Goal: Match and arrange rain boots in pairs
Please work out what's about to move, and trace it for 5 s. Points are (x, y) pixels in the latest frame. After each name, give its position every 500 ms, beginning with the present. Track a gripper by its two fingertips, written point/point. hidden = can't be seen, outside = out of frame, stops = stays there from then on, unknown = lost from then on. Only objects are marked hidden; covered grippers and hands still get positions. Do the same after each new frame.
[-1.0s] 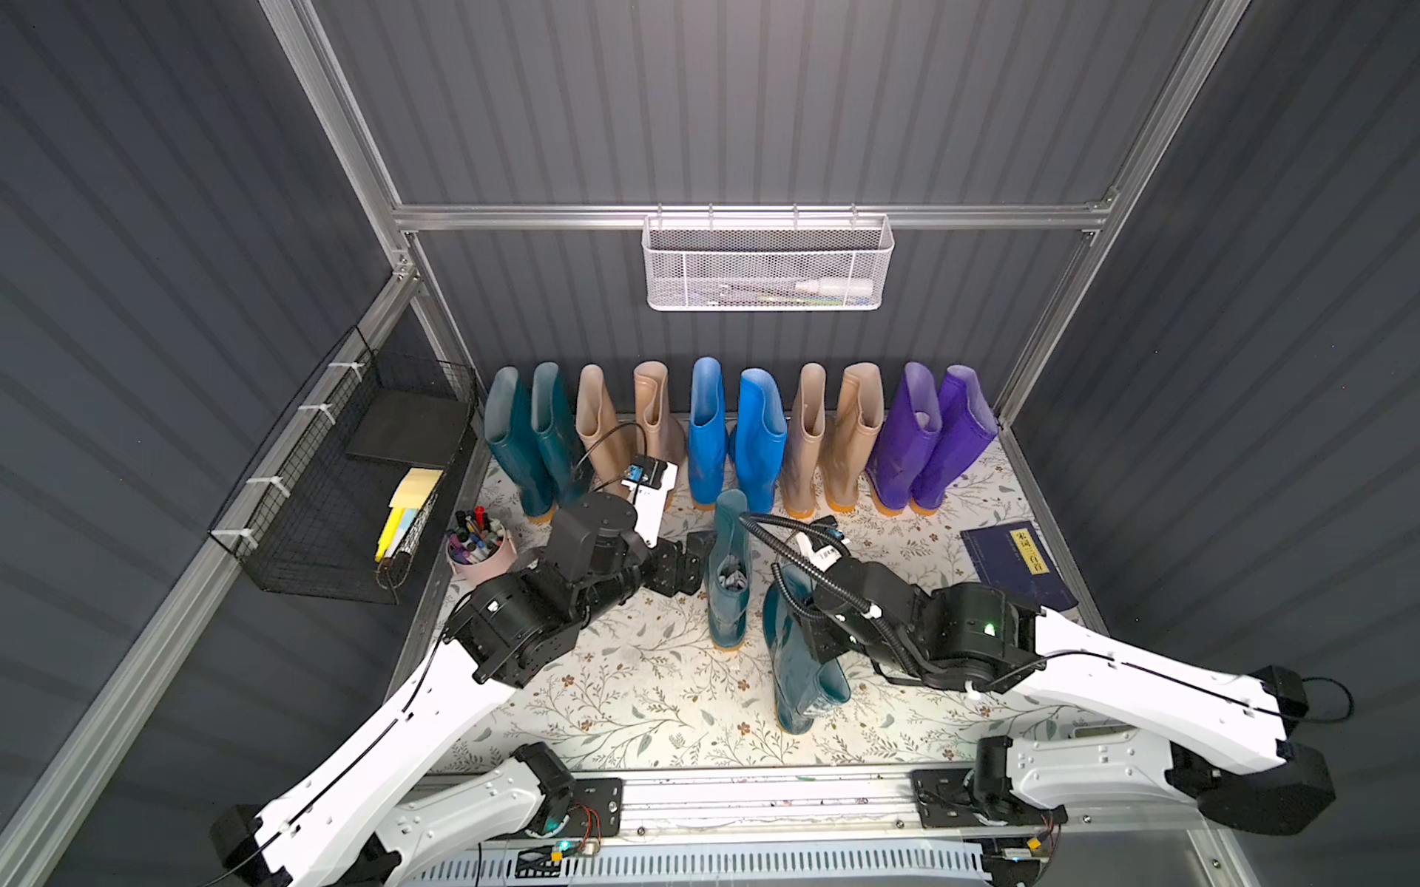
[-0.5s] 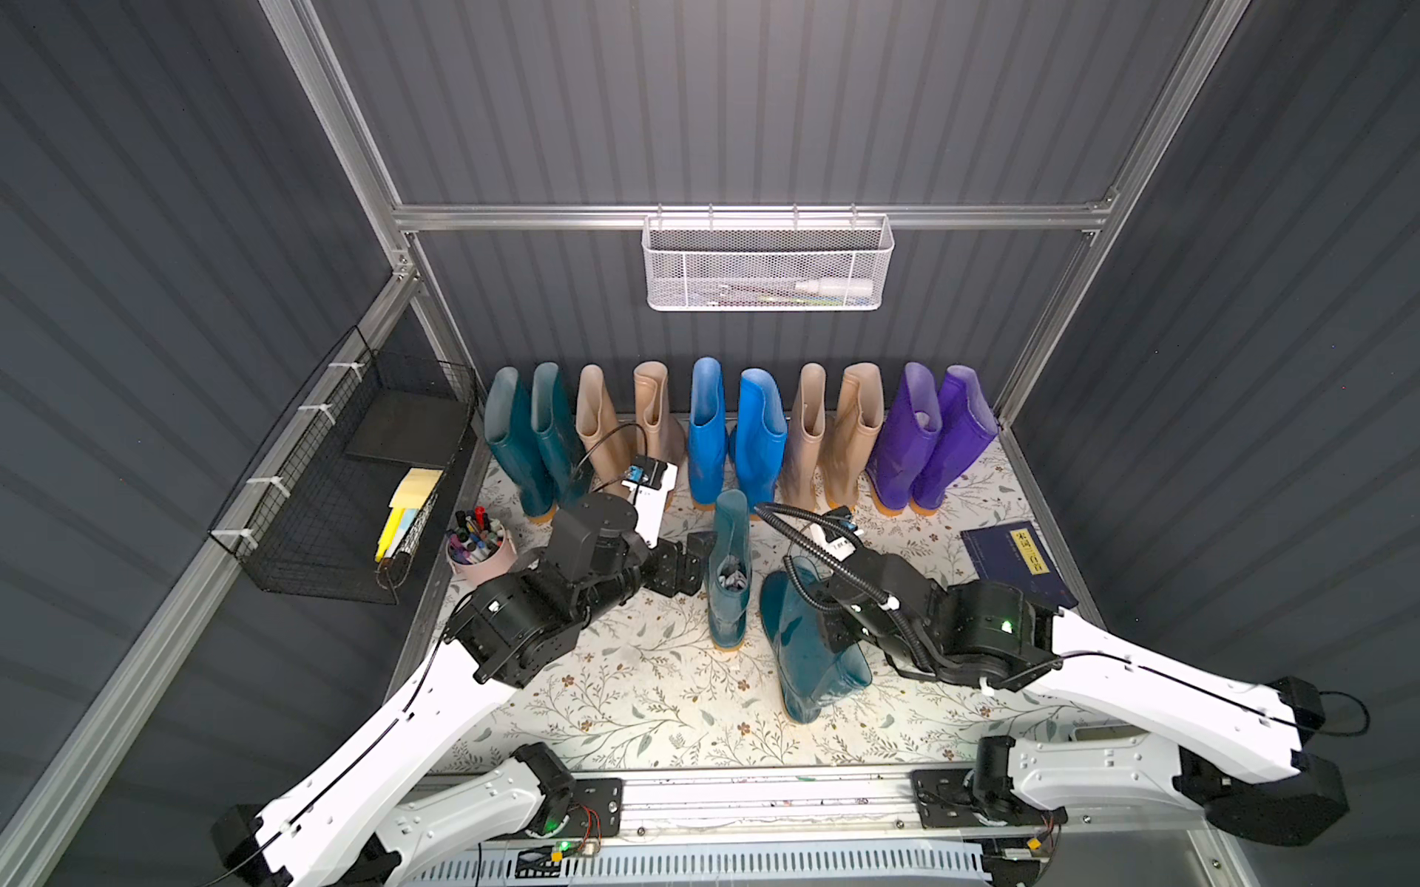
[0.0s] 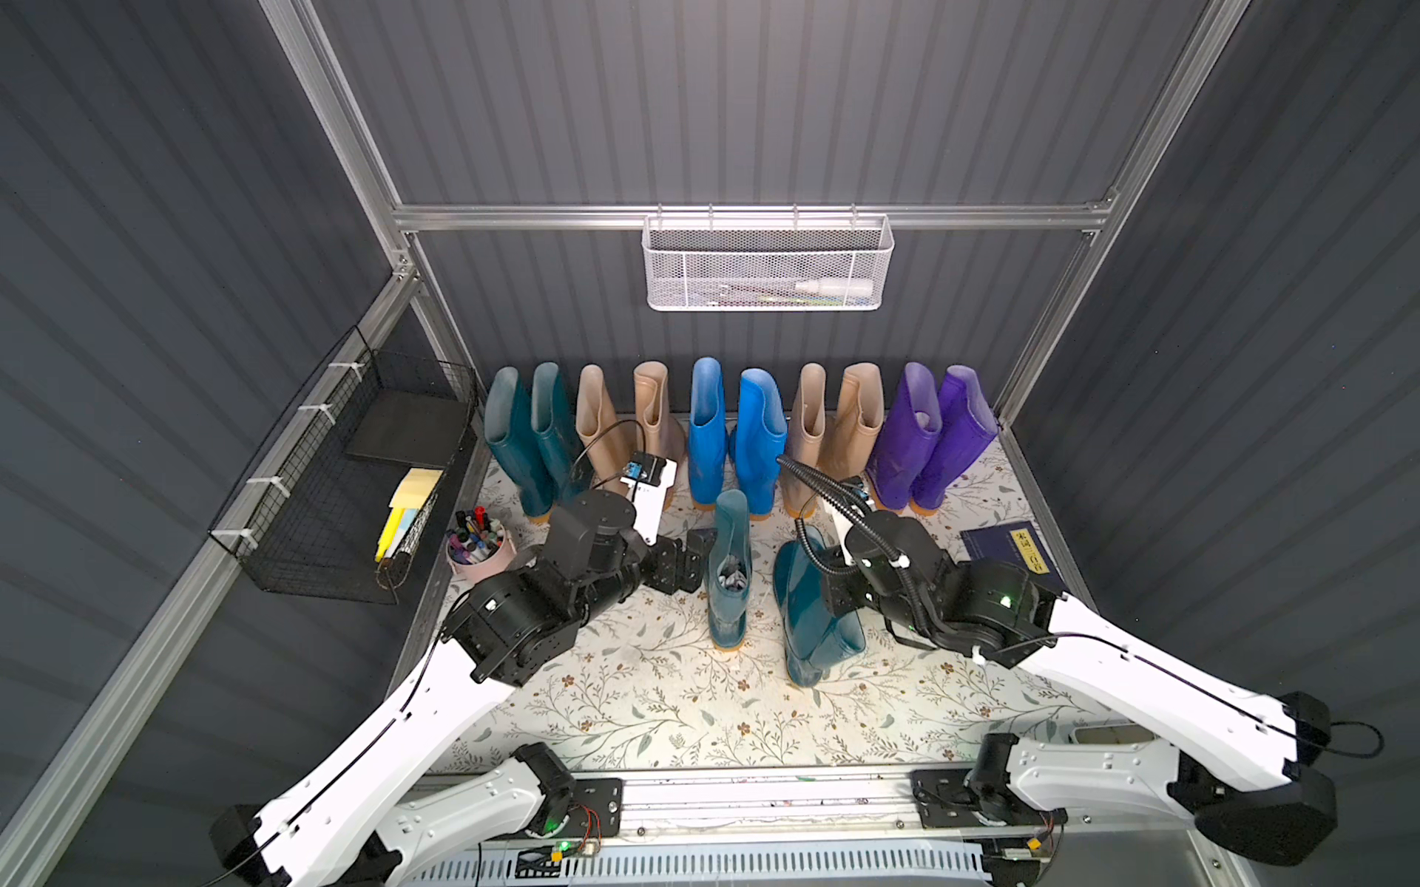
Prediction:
teal rain boot: (814, 610) (802, 599) (791, 589) (779, 579) stops
robot's left gripper: (657, 512)/(714, 531) (656, 514)/(712, 533) (653, 516)/(710, 535) (651, 518)/(708, 537) (648, 517)/(705, 536) (648, 517)/(705, 536) (645, 510)/(709, 532) (639, 486)/(705, 511) (604, 457)/(671, 472) (562, 516)/(625, 519) (533, 546)/(593, 536)
robot's right gripper: (818, 555)/(820, 554) (806, 536)/(807, 536) (787, 518)/(789, 518) (779, 516)/(781, 516) (781, 517)/(783, 517) (778, 514)/(780, 513) (773, 507)/(797, 496) (807, 498)/(853, 481) (866, 502)/(922, 494) (959, 517)/(1019, 535) (970, 524)/(1024, 545)

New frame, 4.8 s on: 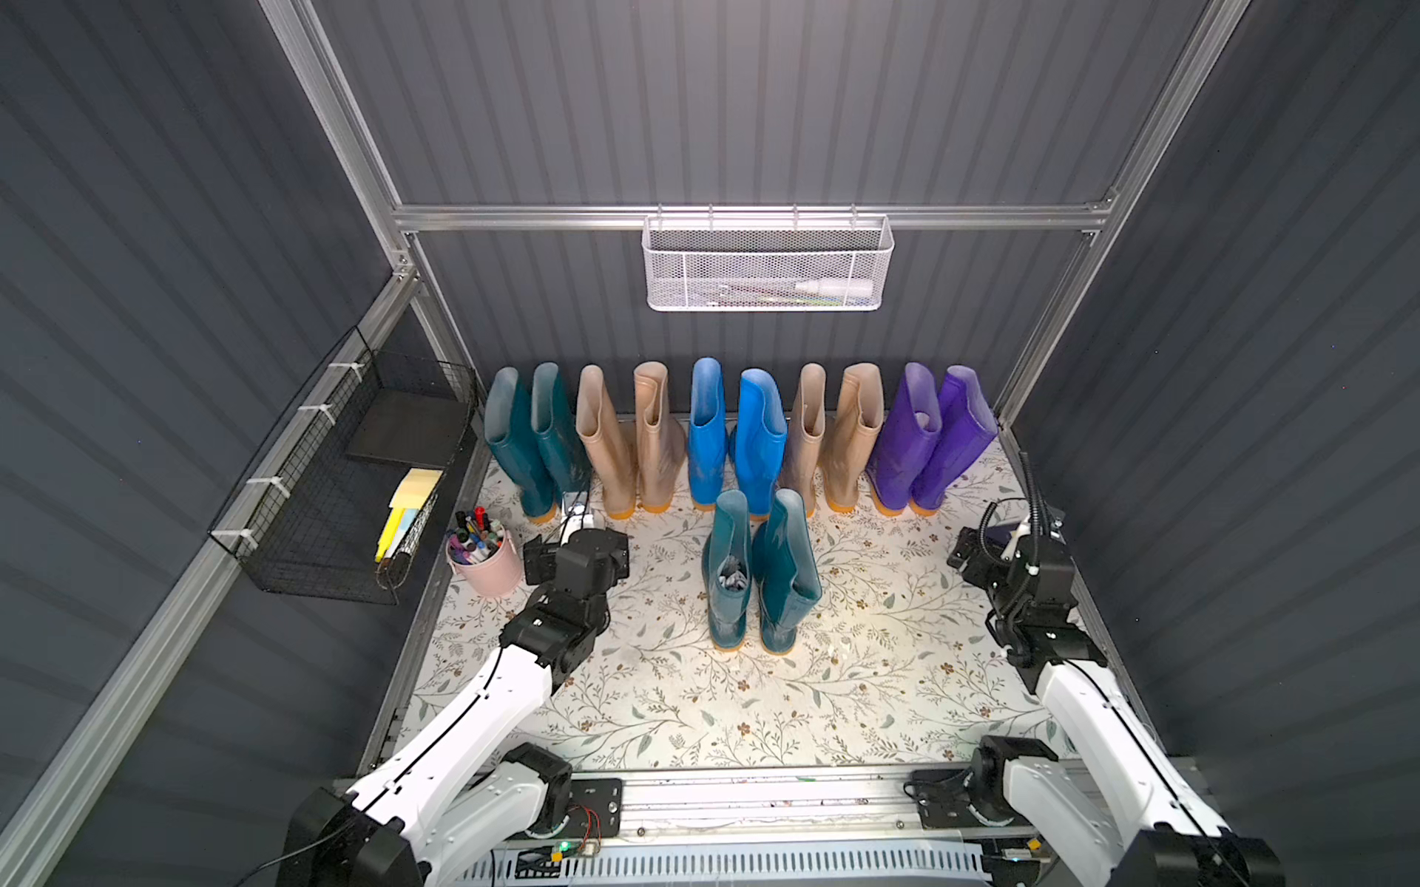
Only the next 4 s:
robot's left gripper: (542, 537)/(604, 531) (522, 564)/(578, 551) (541, 547)/(594, 540) (553, 550)/(605, 547) (557, 539)/(609, 537) stops
robot's right gripper: (967, 530)/(1021, 554) (976, 515)/(1029, 537) (964, 525)/(1016, 543) (946, 523)/(995, 537) (926, 529)/(974, 538) (907, 527)/(955, 529) (899, 531)/(945, 528) stops

